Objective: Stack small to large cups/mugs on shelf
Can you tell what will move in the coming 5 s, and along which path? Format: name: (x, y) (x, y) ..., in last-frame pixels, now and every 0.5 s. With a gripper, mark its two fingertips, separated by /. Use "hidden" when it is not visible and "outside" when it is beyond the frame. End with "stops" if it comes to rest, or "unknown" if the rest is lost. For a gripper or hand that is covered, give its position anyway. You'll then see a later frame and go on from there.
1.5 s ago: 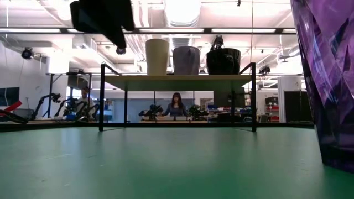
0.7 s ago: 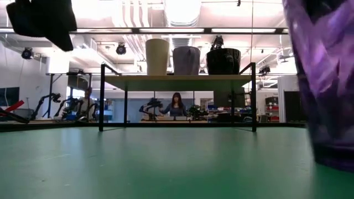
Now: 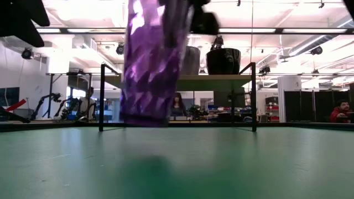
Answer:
purple faceted translucent cup: (154, 57) (144, 67) (134, 77) (135, 80) (136, 80) (137, 80) (132, 78) (127, 75) (126, 30) (123, 32) (124, 43)
robot's left gripper: (41, 40)/(46, 21) (38, 48)/(44, 33) (41, 44)/(47, 28) (66, 35)/(75, 19) (102, 28)/(114, 14) (108, 41)/(120, 29) (123, 59)/(136, 48) (119, 57)/(119, 57) (115, 3)/(115, 3) (117, 23)/(117, 23) (119, 32)/(119, 32)
robot's right gripper: (171, 44)/(172, 44) (151, 47)/(152, 48) (145, 41)/(152, 46) (159, 22)/(167, 29) outside (241, 5)/(250, 11) (279, 12)/(288, 17) (280, 14)/(288, 18) (289, 21)/(298, 24) (294, 16)/(304, 20) (295, 15)/(305, 20)

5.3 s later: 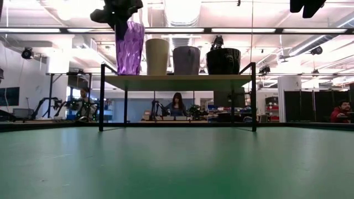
robot's left gripper: (124, 39)/(124, 39) (122, 40)/(122, 40) (122, 39)/(124, 39) (121, 33)/(124, 32) (117, 27)/(120, 25) outside outside outside outside (93, 23)/(89, 17) (90, 39)/(87, 33)
robot's right gripper: (296, 15)/(306, 19) (299, 14)/(309, 18) (299, 14)/(308, 18) (298, 10)/(307, 15) (294, 10)/(302, 15) outside outside outside outside (288, 5)/(281, 16) (295, 61)/(292, 71)

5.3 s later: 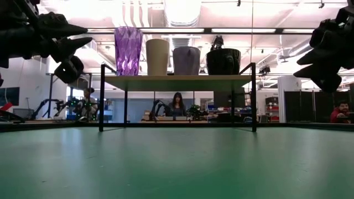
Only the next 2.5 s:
robot's left gripper: (90, 42)/(88, 37) (91, 47)/(89, 42) stops

